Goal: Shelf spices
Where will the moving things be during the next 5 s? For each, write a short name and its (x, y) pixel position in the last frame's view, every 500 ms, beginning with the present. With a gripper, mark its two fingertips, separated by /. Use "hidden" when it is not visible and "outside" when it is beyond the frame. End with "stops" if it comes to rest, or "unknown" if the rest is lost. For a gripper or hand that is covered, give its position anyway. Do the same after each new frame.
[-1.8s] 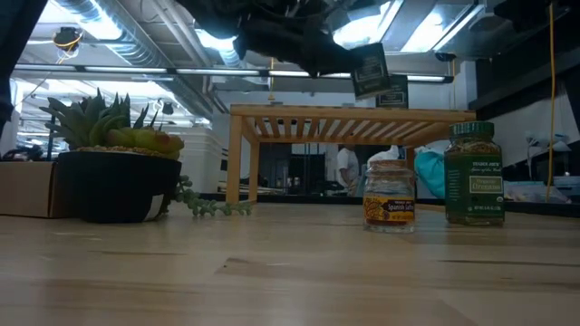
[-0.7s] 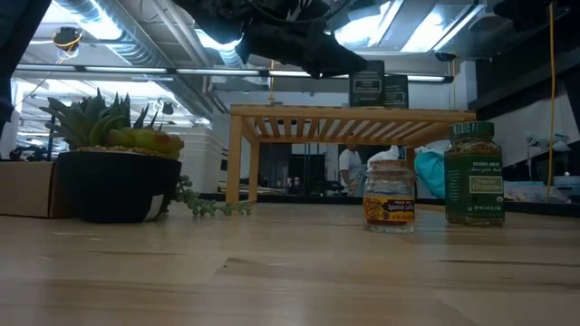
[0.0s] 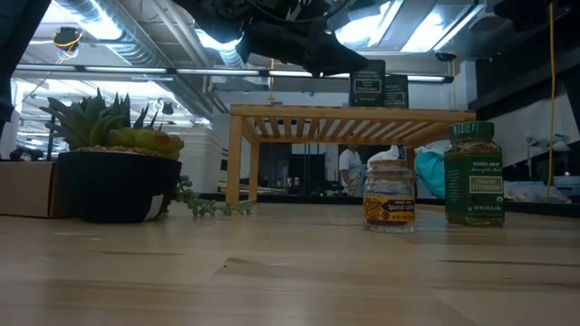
robot's left gripper: (366, 66)/(368, 63) (366, 64)/(368, 61) (364, 68)/(367, 65) (364, 69)/(367, 66) (364, 68)/(367, 65) (364, 66)/(368, 62) (366, 52)/(371, 48) (349, 28)/(351, 22) (329, 57)/(336, 44) (332, 120)/(353, 105) (349, 190)/(377, 183)

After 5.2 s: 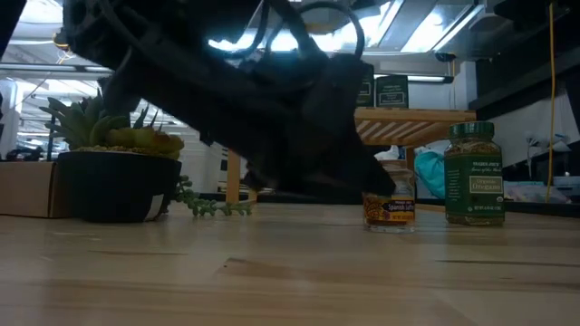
small glass saffron jar: (389, 197) (394, 196) (398, 192) (399, 121) (355, 54) (316, 60) (310, 85) (312, 92) stops
robot's left gripper: (360, 196)/(389, 189) (386, 195)/(416, 188) (390, 196)/(412, 192) (416, 114)/(437, 109) (350, 38)/(362, 35) (316, 61)/(325, 59) (313, 80)/(320, 73) (316, 97)/(323, 91) (313, 101)/(323, 95) (317, 92)/(326, 87) (324, 67)/(334, 61)
robot's right gripper: outside/(505, 4) outside/(505, 4) outside/(505, 4) outside/(505, 4) outside/(505, 4) outside outside outside outside outside outside/(504, 22)

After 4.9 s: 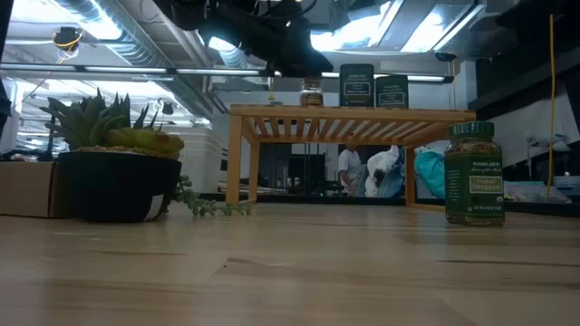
green oregano jar: (474, 174) (474, 174) (474, 174) (473, 174) (473, 174) (472, 174) (471, 173) (469, 173) (457, 150) (433, 131) (411, 123)
robot's left gripper: (323, 75)/(333, 69) (302, 23)/(310, 16) (206, 47)/(209, 37) (175, 74)/(175, 62) (177, 95)/(177, 85) (184, 90)/(184, 79) (184, 90)/(184, 79) (183, 90)/(184, 79) (182, 99)/(189, 85) (256, 112)/(260, 101) (309, 127)/(315, 115)
robot's right gripper: outside/(505, 14) (511, 69)/(487, 84) (509, 125)/(490, 136) (515, 141)/(492, 157) (506, 149)/(485, 166) (494, 157)/(474, 171) (477, 180)/(459, 185) (465, 193)/(453, 193) (451, 165)/(440, 168) (427, 148)/(419, 155) (397, 130)/(389, 137)

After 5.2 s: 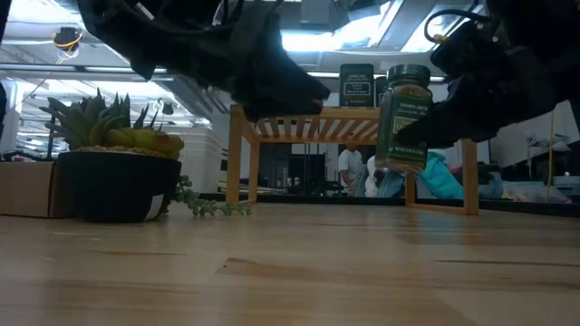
green oregano jar: (404, 120) (395, 117) (373, 125) (364, 117) (363, 115) (369, 118) (369, 117) (368, 115) (367, 117) (367, 117) (369, 111)
robot's left gripper: (321, 111)/(327, 98) (335, 93)/(341, 77) (352, 91)/(358, 72) (351, 90)/(356, 71) (355, 88)/(361, 68) (376, 97)/(385, 81) (379, 93)/(389, 75) (385, 91)/(396, 72) (384, 91)/(394, 76) (382, 94)/(392, 80) (377, 82)/(387, 69)
robot's right gripper: (396, 133)/(388, 140) (387, 124)/(379, 132) (360, 145)/(353, 148) (348, 131)/(341, 138) (344, 121)/(337, 129) (348, 130)/(341, 137) (346, 128)/(340, 135) (345, 125)/(339, 133) (347, 127)/(340, 136) (348, 131)/(341, 139) (351, 119)/(344, 127)

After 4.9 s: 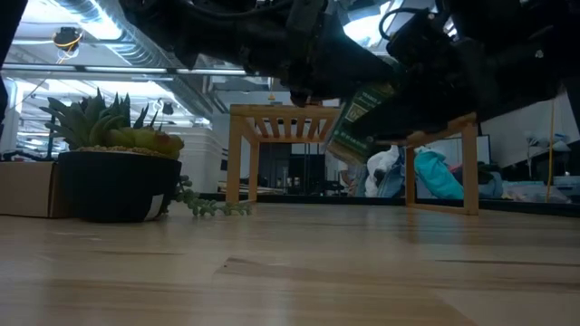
robot's left gripper: (379, 87)/(389, 75) (375, 83)/(385, 72) (369, 91)/(379, 82) (366, 91)/(377, 84) (366, 92)/(376, 85) (365, 92)/(376, 85) (365, 93)/(375, 87) (360, 98)/(371, 93) (353, 86)/(363, 81) stops
robot's right gripper: (350, 124)/(342, 132) (354, 120)/(346, 128) (360, 133)/(351, 139) (362, 133)/(353, 142) (360, 133)/(352, 141) (352, 128)/(347, 138) (359, 139)/(352, 147) (363, 130)/(357, 138) (368, 121)/(361, 130) stops

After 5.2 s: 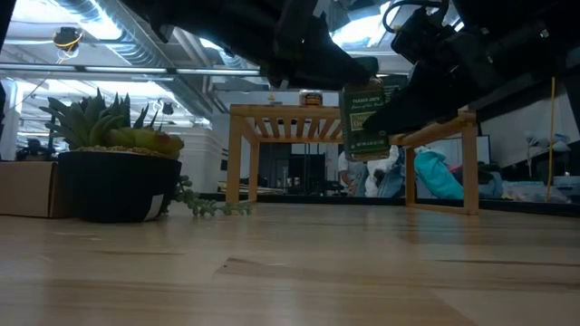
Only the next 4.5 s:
green oregano jar: (363, 110) (363, 109) (363, 108) (364, 108) (365, 120) (365, 139) (366, 158) (358, 152) (358, 163) (356, 167)
robot's left gripper: (353, 85)/(363, 80) (353, 84)/(364, 79) (353, 84)/(363, 79) (353, 84)/(363, 79) (351, 85)/(362, 80) (356, 84)/(366, 77) (358, 132)/(368, 128) (355, 147)/(370, 141) (358, 166)/(380, 160) (362, 160)/(375, 159)
robot's right gripper: (366, 122)/(360, 130) (367, 121)/(361, 129) (366, 119)/(358, 125) (364, 122)/(358, 125) (371, 110)/(364, 114) (372, 110)/(362, 117) (368, 164)/(358, 164) (363, 167)/(354, 167) (358, 173)/(348, 173) (357, 182)/(350, 179)

